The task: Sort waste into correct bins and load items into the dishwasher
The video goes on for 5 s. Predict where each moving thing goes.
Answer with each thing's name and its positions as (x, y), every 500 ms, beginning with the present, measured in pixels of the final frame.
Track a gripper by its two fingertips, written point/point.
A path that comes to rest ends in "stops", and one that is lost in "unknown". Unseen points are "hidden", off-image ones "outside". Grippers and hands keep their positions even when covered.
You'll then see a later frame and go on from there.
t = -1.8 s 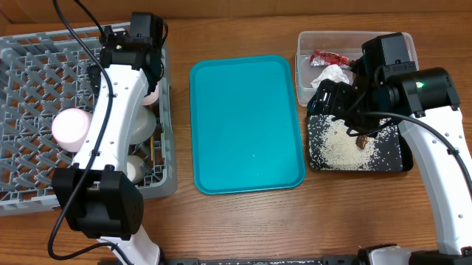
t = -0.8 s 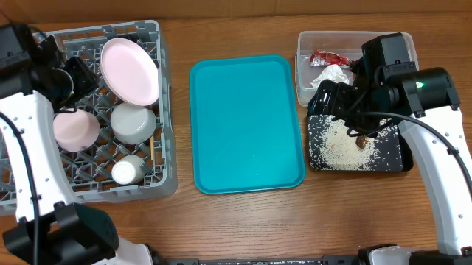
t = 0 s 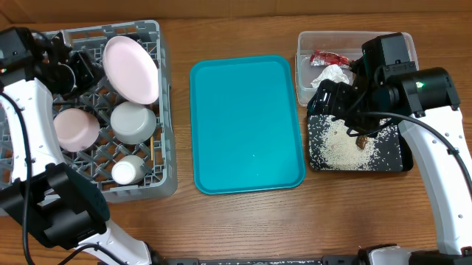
pink plate: (131, 70) (139, 67) (146, 65) (150, 65) (150, 65) (150, 65) (150, 65) (150, 65) (152, 69) (155, 75) (155, 75)
robot's left gripper: (105, 72)/(105, 72) (124, 61)/(128, 59) (94, 65)/(110, 56) (92, 121)/(112, 114) (135, 141)/(156, 137) (143, 140)/(165, 134) (154, 141)/(169, 138) (162, 144)/(163, 143) (156, 153)/(157, 153) (153, 157)/(154, 157) (142, 145)/(163, 142)

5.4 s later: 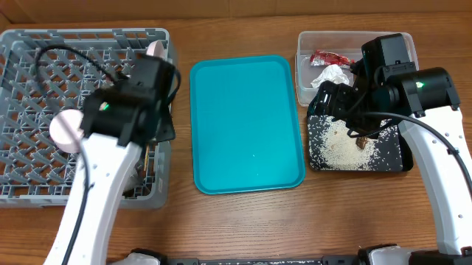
robot's left gripper: (125, 135)/(157, 128) (80, 153)/(133, 134) (72, 172)/(126, 152) (72, 172)/(126, 152) (72, 171)/(126, 151) (73, 171)/(127, 151) (73, 171)/(127, 151) (73, 171)/(127, 151) (73, 171)/(127, 151) (73, 171)/(127, 151) (63, 153)/(113, 127)
robot's right gripper: (311, 111)/(347, 126) (306, 103)/(343, 113) (315, 112)/(360, 105) (319, 121)/(365, 115) (379, 111)/(441, 98) (369, 110)/(425, 103) (367, 138)/(417, 135) (359, 145)/(406, 142) (353, 147)/(397, 144) (349, 151)/(391, 149) (349, 151)/(391, 149)

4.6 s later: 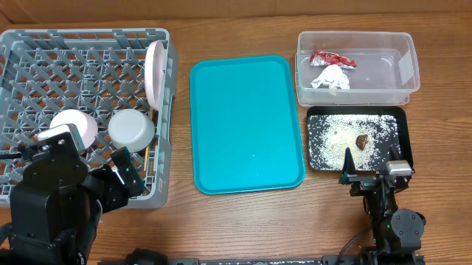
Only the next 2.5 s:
robot's left gripper: (73, 171)/(127, 151) (61, 144)/(107, 117) (102, 141)/(144, 131) (115, 152)/(154, 145) (128, 159)/(164, 152) (128, 159)/(164, 152)

